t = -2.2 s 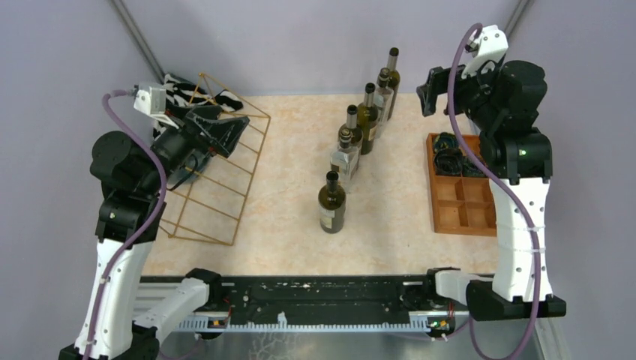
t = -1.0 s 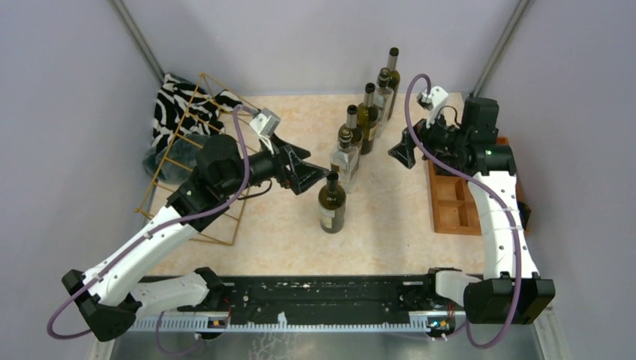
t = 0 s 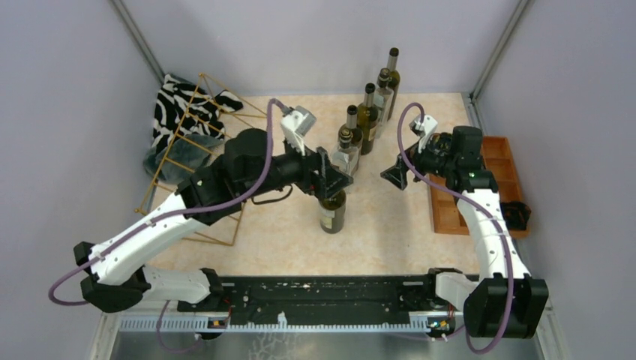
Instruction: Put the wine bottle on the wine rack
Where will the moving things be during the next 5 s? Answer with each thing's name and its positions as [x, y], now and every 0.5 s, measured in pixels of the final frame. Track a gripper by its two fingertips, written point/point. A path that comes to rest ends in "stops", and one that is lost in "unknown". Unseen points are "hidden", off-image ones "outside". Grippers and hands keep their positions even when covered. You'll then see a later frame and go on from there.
dark green wine bottle: [332, 205] [332, 205] [332, 205] [330, 204] [331, 206] [346, 211] stops
robot's left gripper: [331, 163]/[352, 178] [323, 168]/[351, 185] [330, 174]/[347, 184] [328, 176]/[338, 182] [331, 168]/[339, 174] [339, 168]/[346, 172] [339, 167]/[345, 172] [338, 164]/[344, 168] [338, 163]/[344, 168] [326, 156]/[342, 168] [315, 166]/[333, 169]
robot's right gripper: [382, 173]/[400, 155] [382, 174]/[400, 156] [381, 175]/[399, 157] [380, 177]/[397, 159] [370, 201]/[376, 176] [359, 215]/[359, 188] [345, 224]/[344, 200] [340, 223]/[338, 203] stops

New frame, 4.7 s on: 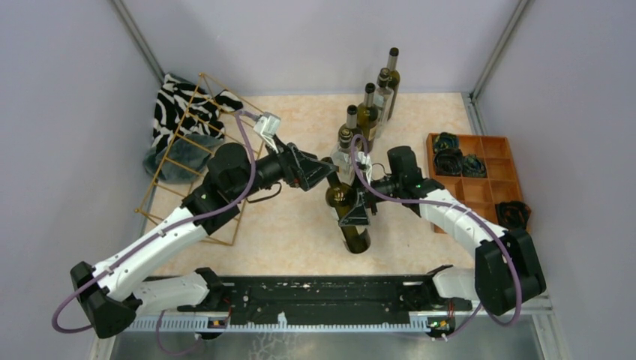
dark green wine bottle: [347, 210] [347, 210] [347, 210] [345, 212] [324, 207] [287, 159] [264, 124] [250, 102] stops
robot's left gripper: [317, 157]/[334, 166] [324, 173]/[340, 174] [331, 173]/[345, 173] [335, 175]/[341, 176] [307, 174]/[313, 173] [257, 128]/[263, 125] [234, 94]/[240, 90] [222, 78]/[228, 73] [222, 69]/[228, 65] [225, 77]/[231, 73] [224, 76]/[230, 72]
robot's right gripper: [338, 221]/[337, 205] [337, 220]/[338, 204] [337, 220]/[338, 205] [338, 223]/[339, 207] [346, 220]/[343, 197] [353, 218]/[353, 193] stops

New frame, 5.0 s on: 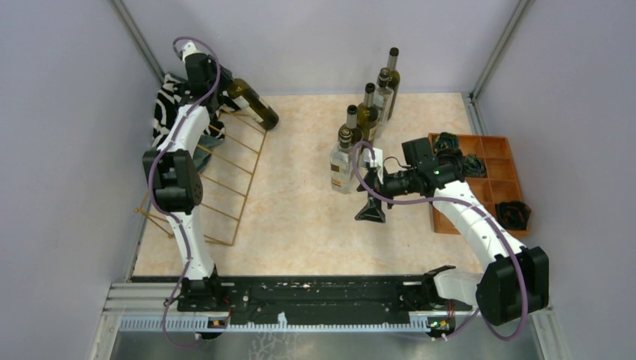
robot's left gripper: [224, 76]/[230, 72] [223, 77]/[229, 72] [220, 80]/[229, 73] [213, 89]/[225, 79] [210, 94]/[223, 81] [210, 94]/[223, 78] [216, 99]/[232, 83] [278, 146]/[287, 150] [298, 168]/[303, 181] [302, 168]/[304, 176] [318, 137]/[339, 146]
robot's right gripper: [355, 217]/[357, 191] [355, 217]/[357, 191] [354, 218]/[356, 191] [354, 217]/[356, 191] [354, 217]/[356, 191] [354, 217]/[356, 191] [355, 217]/[358, 190] [367, 205]/[374, 179] [364, 208]/[369, 183] [365, 206]/[373, 181] [368, 201]/[380, 177]

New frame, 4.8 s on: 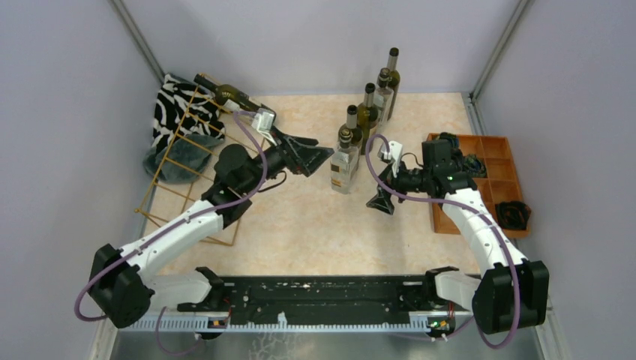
clear square glass bottle: [343, 164] [343, 164] [343, 164] [343, 164] [342, 171] [342, 188] [347, 196] stops
robot's left gripper: [317, 141]/[332, 149] [325, 135]/[350, 144] [332, 134]/[355, 142] [340, 136]/[356, 143] [341, 141]/[349, 145] [328, 159]/[336, 161] [327, 166]/[332, 167] [322, 169]/[327, 168] stops
robot's right gripper: [367, 203]/[377, 179] [370, 197]/[383, 174] [370, 196]/[383, 173] [370, 195]/[383, 172] [369, 195]/[382, 172] [363, 200]/[372, 176] [353, 211]/[359, 186] [353, 210]/[360, 185] [350, 215]/[356, 189] [348, 218]/[354, 192] [347, 219]/[353, 193]

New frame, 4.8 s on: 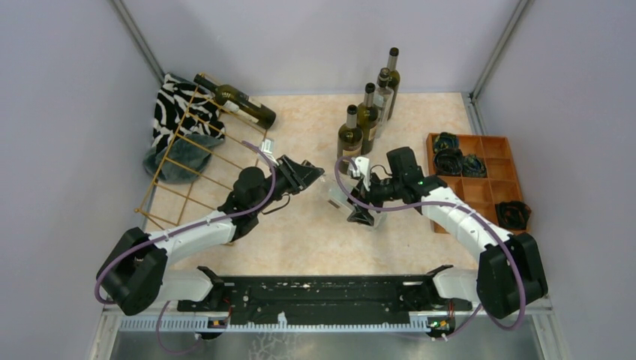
clear square glass bottle: [349, 197] [346, 196] [344, 194] [328, 184] [302, 166] [276, 148] [265, 140] [255, 132] [246, 125] [241, 122] [239, 120]
robot's left gripper: [319, 171]/[323, 169] [318, 169]/[321, 167] [317, 169]/[320, 166] [293, 158]/[296, 155] [268, 142]/[271, 138] [244, 123]/[247, 120] [228, 108]/[231, 105] [220, 105]/[224, 102] [217, 102]/[221, 99] [214, 99]/[218, 96] [213, 97]/[218, 94]

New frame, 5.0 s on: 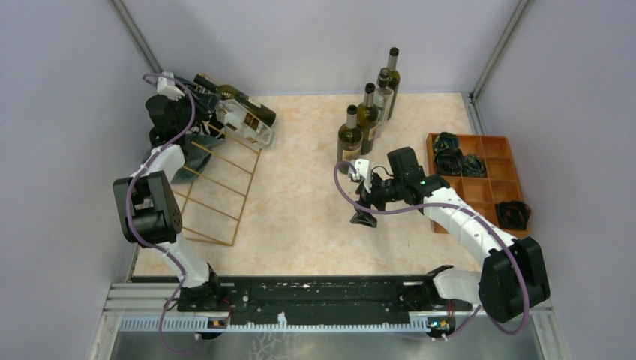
robot's left gripper: [213, 97]/[218, 94] [213, 99]/[218, 97] [212, 99]/[217, 96] [208, 96]/[215, 91] [200, 91]/[210, 86] [196, 89]/[206, 84] [193, 92]/[203, 86] [190, 96]/[202, 89] [177, 95]/[200, 84] [185, 100]/[206, 91] [264, 135]/[278, 139]
robot's right gripper: [351, 220]/[356, 193] [351, 220]/[356, 193] [351, 220]/[356, 193] [351, 220]/[356, 193] [351, 220]/[356, 194] [351, 220]/[356, 194] [351, 221]/[356, 194] [351, 221]/[356, 194] [352, 221]/[356, 194] [358, 217]/[365, 191] [367, 200]/[379, 177]

